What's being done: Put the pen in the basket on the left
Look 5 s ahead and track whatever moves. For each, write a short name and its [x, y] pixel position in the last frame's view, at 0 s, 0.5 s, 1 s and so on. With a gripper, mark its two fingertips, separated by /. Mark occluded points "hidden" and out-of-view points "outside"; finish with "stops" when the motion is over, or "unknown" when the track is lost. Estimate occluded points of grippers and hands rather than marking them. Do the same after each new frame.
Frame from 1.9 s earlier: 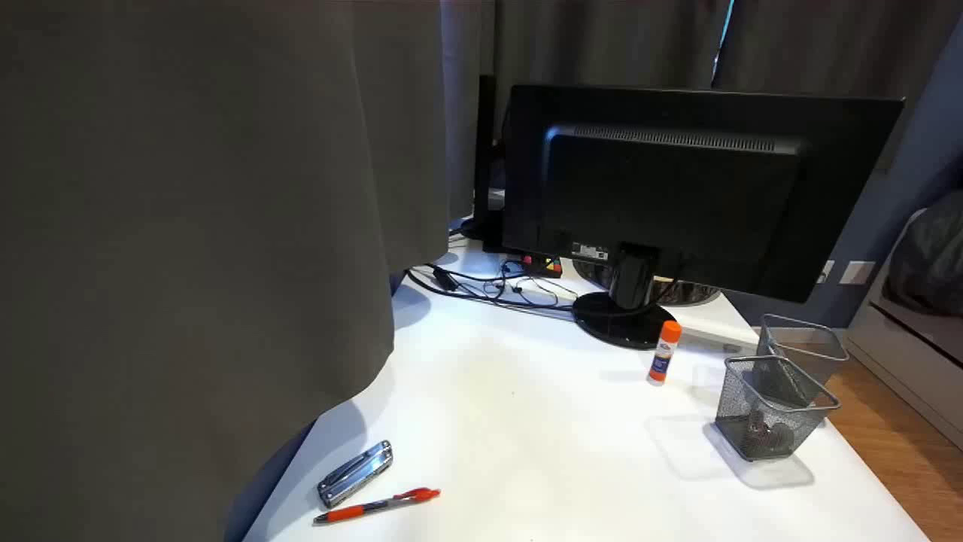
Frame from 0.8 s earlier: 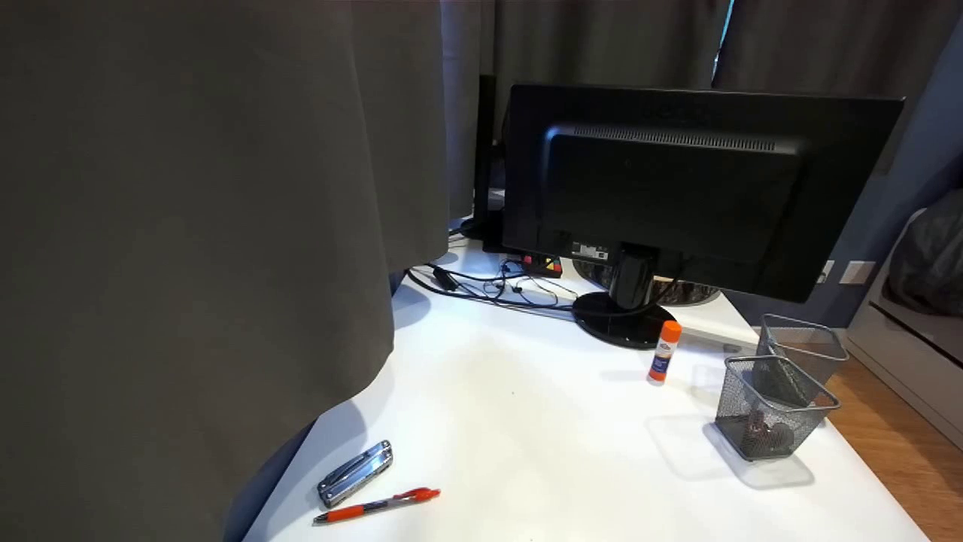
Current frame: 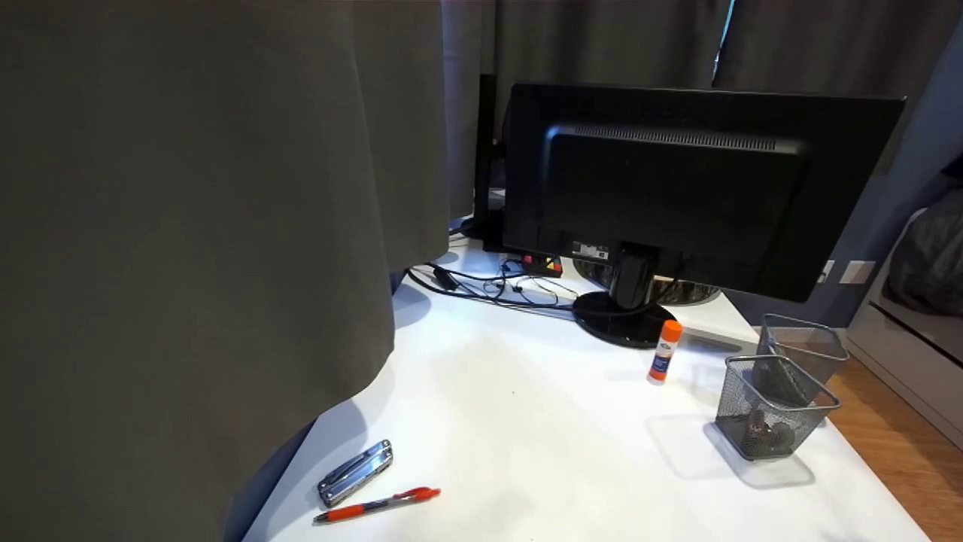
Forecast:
gripper: outside/[953, 179] [949, 179]/[942, 188] [766, 203]/[774, 217] [645, 217]/[657, 236] [619, 232]/[638, 250] [556, 320]/[592, 342] [550, 335]/[588, 359] [484, 352]/[522, 391] [457, 359]/[496, 400] [443, 366]/[482, 409] [395, 392]/[447, 436]

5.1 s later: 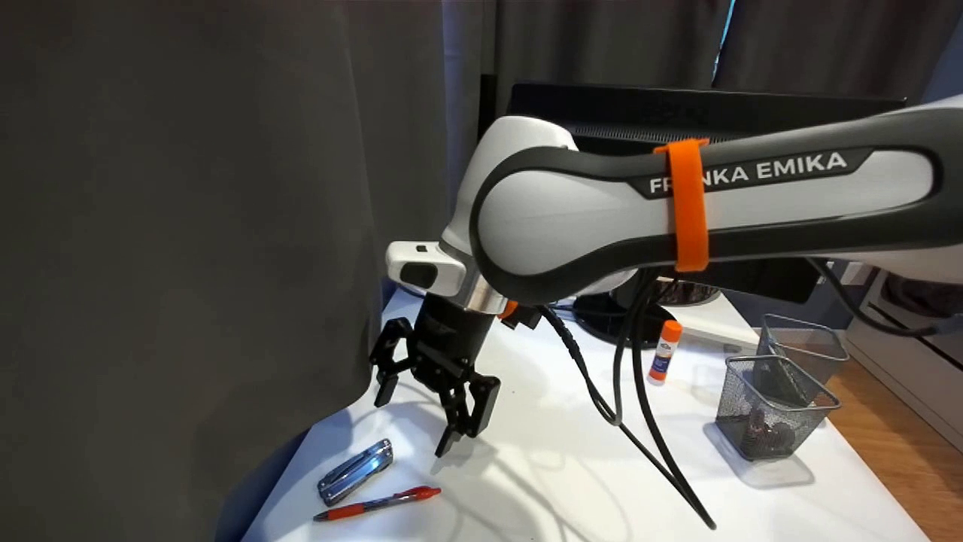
red pen: [378, 506] [378, 506] [378, 506] [378, 505] [378, 494] [374, 514] [373, 521] [373, 521] [375, 519] [377, 516] [432, 462]
gripper: [388, 405]/[443, 450] [396, 406]/[446, 452] [377, 411]/[421, 463] [384, 420]/[421, 476] [393, 433]/[428, 490] [388, 425]/[420, 482] [366, 481]/outside [389, 487]/outside [399, 501]/[410, 530] [404, 503]/[409, 514] [461, 454]/[465, 463]

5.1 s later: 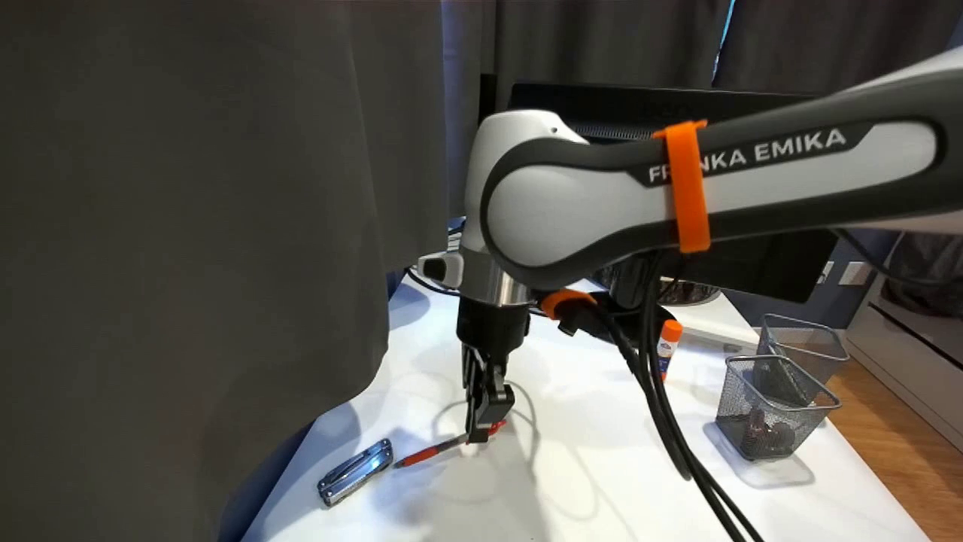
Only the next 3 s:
red pen: [450, 444] [468, 415] [592, 365] [724, 313] [821, 287] [823, 328] [832, 335]
gripper: [476, 433]/[479, 441] [496, 401]/[499, 408] [595, 332]/[598, 338] [757, 271]/[764, 275] [838, 253]/[847, 257] [839, 302]/[847, 307] [854, 303]/[861, 310]

